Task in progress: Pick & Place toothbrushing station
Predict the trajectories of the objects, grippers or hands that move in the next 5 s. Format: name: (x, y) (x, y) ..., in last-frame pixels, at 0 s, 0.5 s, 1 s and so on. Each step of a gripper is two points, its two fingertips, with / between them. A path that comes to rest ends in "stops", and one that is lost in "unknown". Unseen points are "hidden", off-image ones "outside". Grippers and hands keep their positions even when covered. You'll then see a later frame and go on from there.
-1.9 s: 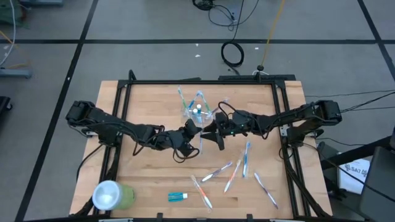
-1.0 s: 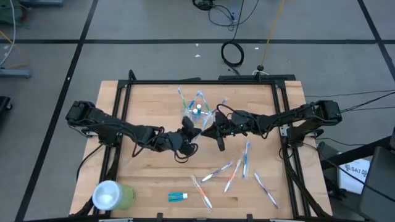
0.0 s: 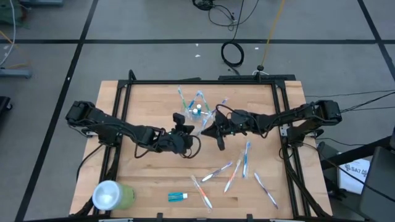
light blue toothbrush: (201, 130) (201, 130) (200, 131) (200, 129) (201, 128) (200, 127) (198, 124) (195, 118) (191, 102) (191, 94) (190, 97)
robot's left gripper: (194, 125)/(194, 126) (189, 117)/(190, 123) (185, 118)/(185, 125) (197, 126)/(197, 132) (200, 125)/(200, 131) (199, 124)/(199, 130) (199, 127)/(199, 128) (198, 121)/(198, 121) (195, 99)/(195, 99) (194, 91)/(194, 92) (192, 95)/(192, 95)
robot's right gripper: (201, 132)/(201, 132) (202, 130)/(202, 130) (202, 130)/(202, 130) (202, 126)/(202, 126) (202, 127)/(202, 127) (201, 125)/(201, 125) (201, 125)/(201, 125) (202, 119)/(202, 118) stops

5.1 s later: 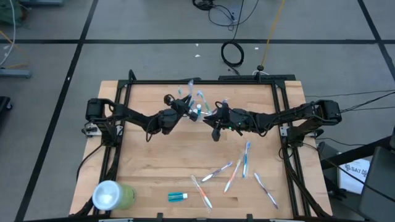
robot's left gripper: (191, 96)/(191, 96) (187, 99)/(188, 99) (186, 101)/(187, 101) (185, 102)/(186, 103) (187, 104)/(189, 106) (183, 103)/(188, 106) stops
robot's right gripper: (203, 120)/(204, 117) (203, 120)/(204, 117) (203, 120)/(204, 117) (203, 120)/(204, 117) (204, 120)/(204, 118) (204, 121)/(205, 119) (213, 124)/(213, 122) (232, 147)/(232, 145) (237, 145)/(238, 143) (244, 151)/(245, 149) (246, 148)/(247, 147)

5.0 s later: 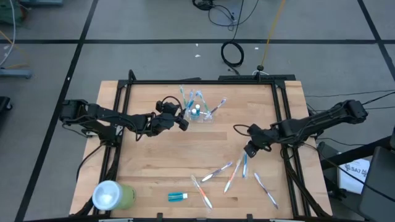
blue and white toothbrush: (246, 159) (246, 159) (246, 159) (246, 159) (246, 160) (248, 154) (234, 130) (224, 109) (203, 109) (202, 110) (201, 111)
purple and white toothbrush: (266, 191) (266, 191) (266, 191) (266, 191) (266, 191) (274, 188) stops
robot's right gripper: (246, 148)/(247, 147) (249, 146)/(251, 145) (247, 145)/(249, 144) (245, 146)/(251, 142) (240, 147)/(244, 144) (241, 144)/(242, 143) (230, 114)/(230, 114) (230, 99)/(230, 99) (207, 103)/(207, 103) (208, 105)/(208, 105) (207, 110)/(209, 109)

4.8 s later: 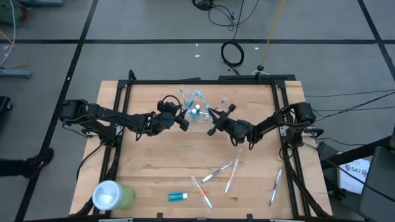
orange and white toothbrush: (202, 192) (202, 192) (202, 192) (202, 192) (202, 192) (202, 192) (202, 192) (202, 192) (202, 192) (201, 191) (197, 180)
robot's left gripper: (182, 105)/(187, 109) (183, 105)/(188, 109) (187, 107)/(191, 111) (201, 133)/(201, 140) (200, 144)/(199, 151) (192, 167)/(190, 174) (195, 174)/(193, 180) (193, 170)/(191, 177) (193, 174)/(190, 180) (192, 174)/(191, 175) (189, 163)/(189, 164)
robot's right gripper: (208, 109)/(209, 108) (206, 114)/(210, 109) (212, 123)/(216, 116) (222, 123)/(226, 117) stops

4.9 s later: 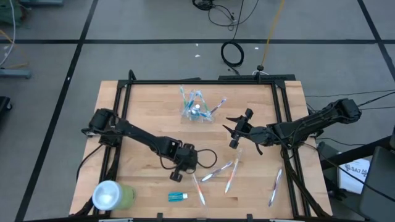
orange and white toothbrush: (198, 188) (190, 150) (182, 111) (178, 97) (184, 101) stops
robot's left gripper: (190, 168)/(190, 169) (185, 137)/(185, 137) (180, 95)/(180, 95) (179, 85)/(179, 85) (184, 90)/(184, 90) (186, 98)/(186, 98) (184, 95)/(186, 99) (185, 117)/(186, 123) (182, 169)/(181, 175) (190, 187)/(190, 193) (186, 190)/(186, 198)

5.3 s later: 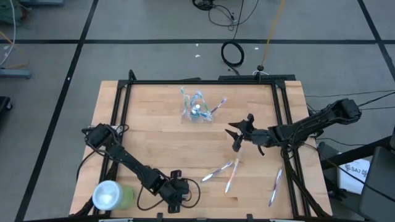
small teal mouthwash bottle: (177, 197) (178, 195) (183, 150) (192, 117) (203, 111) (203, 118) (200, 126) (200, 130) stops
robot's left gripper: (186, 190)/(185, 199) (184, 190)/(184, 194) (194, 149)/(195, 153) (192, 108)/(196, 110) (209, 107)/(212, 110) (206, 105)/(208, 108) (201, 120)/(202, 124) (204, 126)/(204, 131) stops
robot's right gripper: (225, 129)/(228, 124) (225, 128)/(228, 123) (225, 129)/(228, 123) (225, 129)/(228, 123) (225, 128)/(228, 123) (225, 128)/(228, 123) (220, 131)/(221, 125) (209, 140)/(210, 129) (197, 139)/(197, 128) stops

